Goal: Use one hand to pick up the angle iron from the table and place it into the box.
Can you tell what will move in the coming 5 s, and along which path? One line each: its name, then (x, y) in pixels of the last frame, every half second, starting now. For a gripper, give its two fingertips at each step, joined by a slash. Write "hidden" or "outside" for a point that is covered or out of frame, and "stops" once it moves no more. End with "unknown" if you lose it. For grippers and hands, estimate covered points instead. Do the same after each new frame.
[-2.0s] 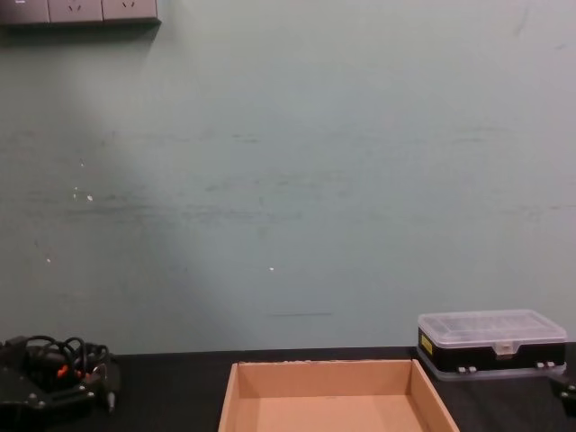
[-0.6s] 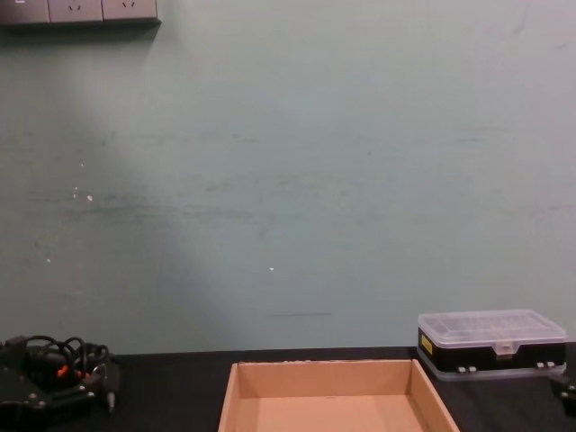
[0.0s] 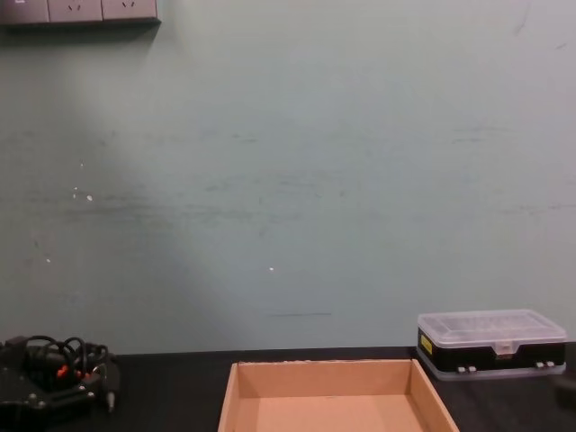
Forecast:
grey metal angle bracket: hidden hidden hidden hidden hidden hidden hidden hidden (486, 382) (416, 365) (357, 357)
right gripper: (560, 390)/(574, 358) outside outside outside outside outside outside outside (453, 370)/(471, 345) (383, 352)/(401, 336) (323, 343)/(341, 336)

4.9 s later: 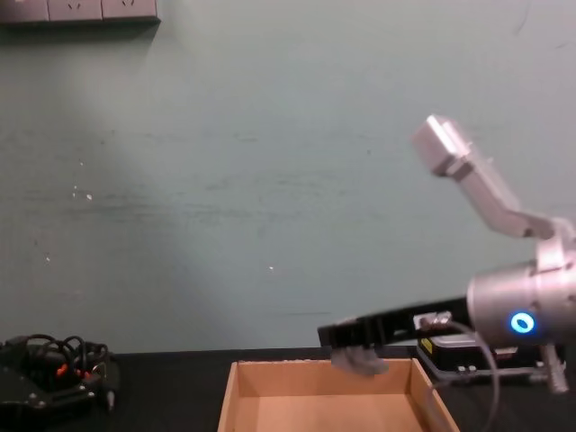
grey metal angle bracket: (357, 351) (355, 374) (353, 396) (351, 415) stops
right gripper: (324, 337)/(342, 329) (321, 361)/(339, 354) (316, 377)/(340, 367) (306, 380)/(349, 365) (307, 362)/(353, 347) (340, 304)/(392, 289) (452, 406)/(499, 389) outside outside outside outside

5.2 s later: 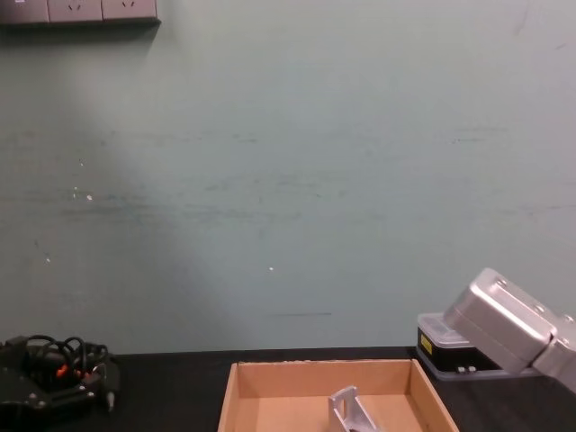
grey metal angle bracket: hidden hidden hidden (368, 391) (328, 368) (324, 392) (319, 415) (316, 429) stops
right gripper: outside outside outside (338, 391)/(366, 365) (299, 364)/(328, 344) (290, 377)/(321, 357) (282, 390)/(313, 369) (276, 394)/(310, 374) (276, 386)/(315, 365) (270, 347)/(325, 310) (311, 413)/(351, 374)

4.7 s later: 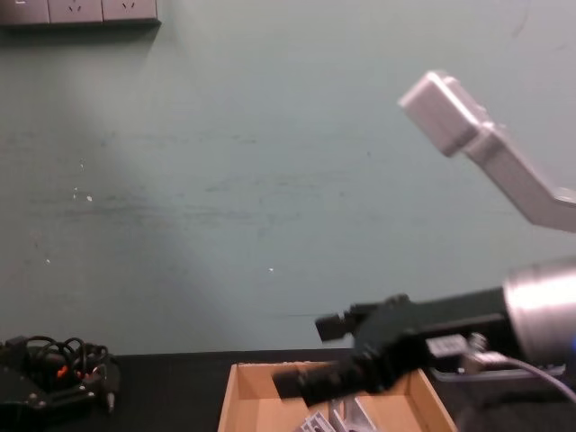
grey metal angle bracket: hidden hidden hidden hidden hidden hidden hidden hidden hidden (318, 375) (359, 382)
right gripper: (281, 384)/(322, 328) (331, 430)/(370, 405) outside outside outside outside outside outside outside (302, 372)/(323, 343) (345, 385)/(367, 357)

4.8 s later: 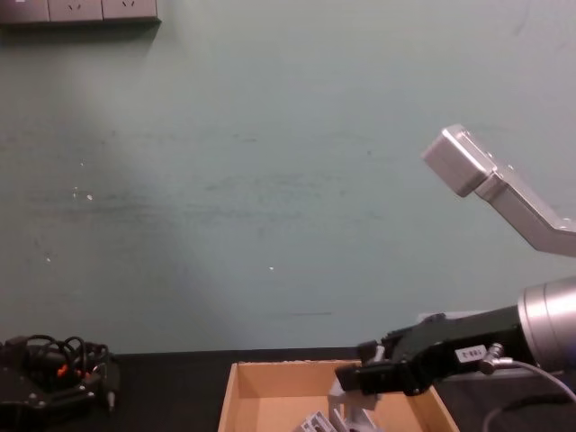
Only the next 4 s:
grey metal angle bracket: (359, 382) hidden hidden hidden (408, 430) stops
right gripper: (342, 378)/(363, 352) (349, 395)/(373, 365) (357, 412)/(383, 378) (355, 418)/(390, 374) (348, 386)/(386, 343) (408, 326)/(463, 293) (434, 320)/(496, 288) stops

